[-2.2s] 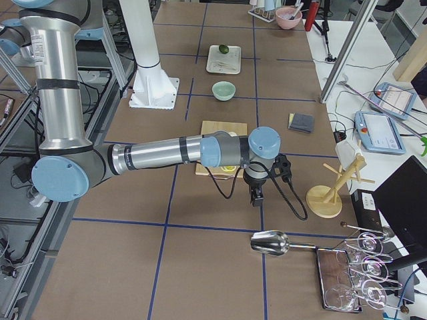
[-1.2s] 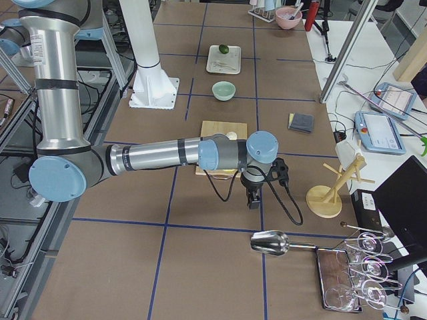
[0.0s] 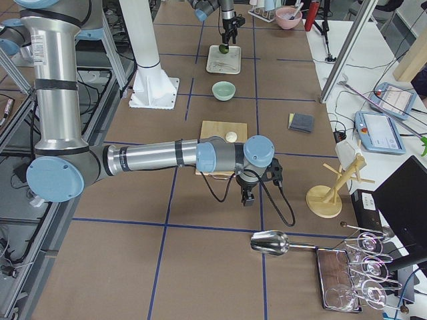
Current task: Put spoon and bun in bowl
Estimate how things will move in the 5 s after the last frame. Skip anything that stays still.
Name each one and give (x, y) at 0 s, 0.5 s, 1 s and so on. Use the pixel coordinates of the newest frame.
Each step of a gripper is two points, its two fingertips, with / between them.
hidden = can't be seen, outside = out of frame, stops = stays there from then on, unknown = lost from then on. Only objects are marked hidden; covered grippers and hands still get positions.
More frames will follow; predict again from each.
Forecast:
white spoon: (224, 65) (224, 65) (224, 65) (224, 65) (224, 65) (224, 65) (225, 69) (226, 72) (228, 79) (229, 87) (230, 91)
robot's left gripper: (234, 43)/(228, 48) (232, 54)/(226, 59) (233, 59)/(227, 64) (231, 62)/(227, 66) (230, 64)/(226, 66) (229, 64)/(226, 67) (226, 65)/(225, 66) (229, 70)/(228, 71) (231, 81)/(231, 82) (233, 84)/(233, 86) (233, 82)/(232, 86)
robot's right gripper: (240, 178)/(244, 200) (239, 178)/(243, 200) (239, 178)/(242, 200) (238, 178)/(242, 200) (238, 178)/(242, 200) (237, 178)/(241, 200) (237, 178)/(241, 200) (238, 177)/(242, 198) (238, 175)/(242, 196) (238, 173)/(242, 195) (237, 160)/(241, 181)

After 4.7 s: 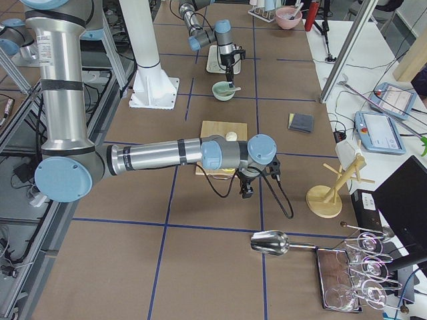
round white bun: (231, 137) (231, 137) (231, 137) (231, 137) (231, 137) (231, 137) (231, 137) (231, 135) (228, 116) (225, 97) (224, 91)
robot's left gripper: (233, 84)/(232, 86) (235, 78)/(233, 81) (237, 66)/(235, 69) (237, 65)/(235, 68) (237, 64)/(235, 68) (237, 64)/(235, 68) (237, 64)/(235, 68) (237, 64)/(235, 68) (235, 60)/(233, 63) (235, 56)/(232, 60) (236, 55)/(233, 59)
robot's right gripper: (237, 171)/(242, 192) (238, 149)/(241, 169) (235, 130)/(236, 147) (230, 127)/(231, 142) (234, 127)/(234, 141) (232, 131)/(232, 145) (231, 132)/(231, 145) (231, 135)/(231, 140) (235, 122)/(234, 124) (229, 96)/(229, 98) (222, 85)/(221, 88)

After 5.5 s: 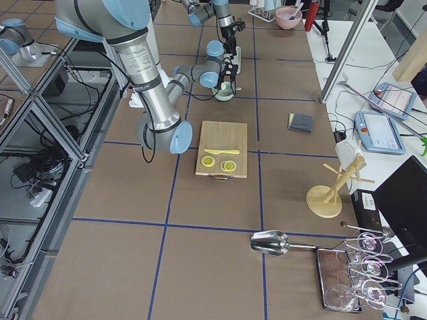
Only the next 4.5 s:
robot's left gripper: (236, 55)/(233, 59) (235, 54)/(233, 58) (237, 49)/(234, 53) (244, 29)/(240, 33) (249, 8)/(244, 13) outside/(244, 1) outside stops
robot's right gripper: (221, 82)/(219, 89) (222, 81)/(219, 90) (224, 83)/(220, 96) (235, 105)/(232, 120) (240, 141)/(241, 159) (239, 163)/(242, 183) (236, 177)/(241, 198) (233, 187)/(238, 209) (233, 187)/(237, 209) (235, 183)/(240, 205)

